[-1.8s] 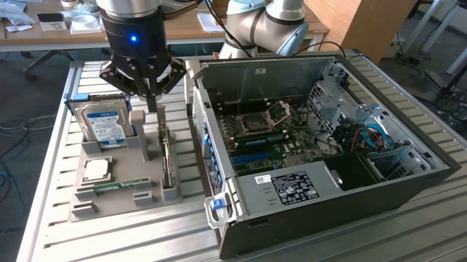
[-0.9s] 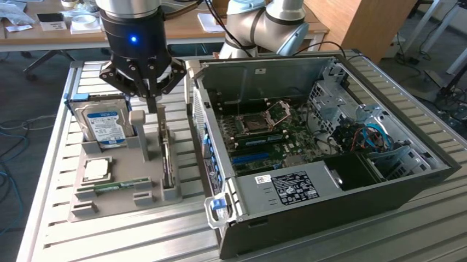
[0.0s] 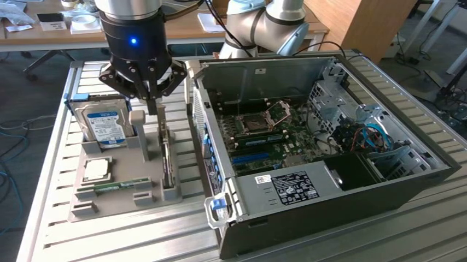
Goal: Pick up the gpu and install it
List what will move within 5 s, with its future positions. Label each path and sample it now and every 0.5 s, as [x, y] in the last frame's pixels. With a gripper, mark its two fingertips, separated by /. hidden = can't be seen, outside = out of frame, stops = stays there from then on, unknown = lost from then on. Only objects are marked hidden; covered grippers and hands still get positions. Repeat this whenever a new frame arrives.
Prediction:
gripper: [155, 114]/[154, 114] [155, 114]/[154, 114] [155, 116]/[154, 116] [155, 118]/[155, 118] [155, 120]/[155, 120] [155, 121]/[155, 121] [155, 121]/[155, 121] [155, 121]/[155, 121] [159, 120]/[151, 121] [164, 120]/[145, 121] [165, 120]/[146, 122]

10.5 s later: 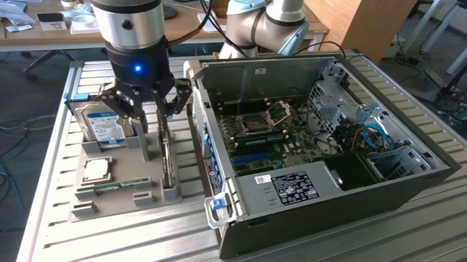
gripper: [166, 130]/[148, 132] [166, 132]/[148, 134] [167, 134]/[149, 136] [167, 134]/[149, 136] [167, 136]/[149, 138] [167, 137]/[149, 139] [167, 137]/[150, 139] [168, 137]/[151, 139] [169, 138]/[151, 140] [169, 141]/[152, 143] [170, 142]/[153, 144]

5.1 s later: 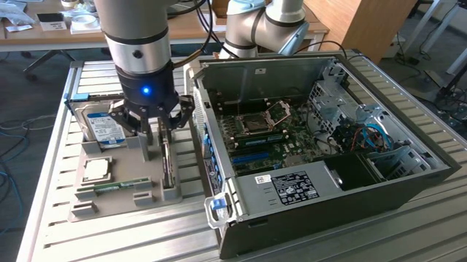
gripper: [170, 142]/[153, 144] [171, 143]/[154, 144] [172, 145]/[155, 147] [172, 147]/[156, 149] [173, 148]/[157, 150] [174, 150]/[157, 152] [174, 153]/[158, 155] [174, 155]/[158, 157] stops

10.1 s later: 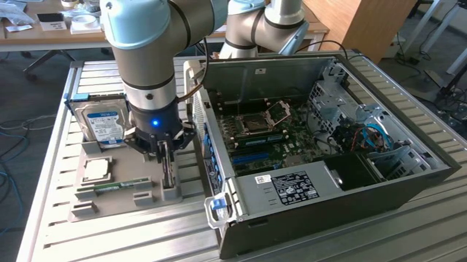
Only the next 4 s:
slim graphics card: [166, 156] [166, 156] [166, 156] [166, 156] [166, 154] [165, 152] [165, 150] [164, 146] [164, 143]
gripper: [173, 160]/[162, 162] [171, 160]/[163, 161] [171, 160]/[163, 161] [171, 160]/[163, 161] [171, 160]/[163, 161] [171, 158]/[163, 159] [170, 154]/[162, 155] [170, 150]/[161, 151] [169, 148]/[161, 149]

